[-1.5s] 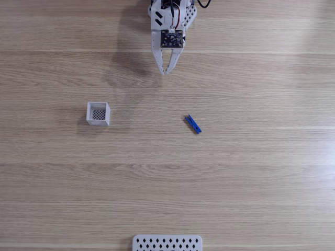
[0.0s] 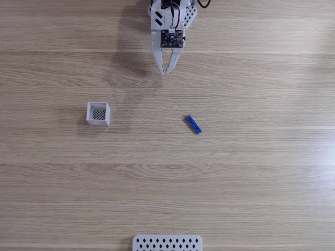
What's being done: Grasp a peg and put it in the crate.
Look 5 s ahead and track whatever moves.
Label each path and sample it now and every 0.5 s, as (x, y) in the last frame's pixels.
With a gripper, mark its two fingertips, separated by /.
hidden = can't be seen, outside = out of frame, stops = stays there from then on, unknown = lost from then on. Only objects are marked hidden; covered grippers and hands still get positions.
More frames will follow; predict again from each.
blue clothes peg: (193, 124) (193, 124) (193, 124) (193, 124) (193, 124) (193, 124) (193, 124) (193, 124) (193, 124) (186, 138) (130, 139)
gripper: (164, 74)/(164, 74) (164, 74)/(164, 74) (164, 74)/(164, 74) (185, 70)/(185, 70) (202, 119)/(202, 119) (191, 131)/(198, 126) (190, 131)/(201, 123) (181, 124)/(193, 118) (185, 124)/(196, 118) (188, 129)/(191, 128) (130, 141)/(133, 142)

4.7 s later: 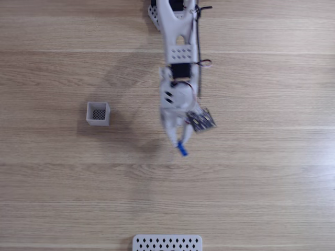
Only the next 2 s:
blue clothes peg: (181, 147) (114, 126) (92, 107) (94, 108) (91, 110)
gripper: (179, 146)/(182, 145) (99, 120)/(103, 121) (92, 107)/(95, 109) (92, 108)/(95, 109) (89, 110)/(95, 114)

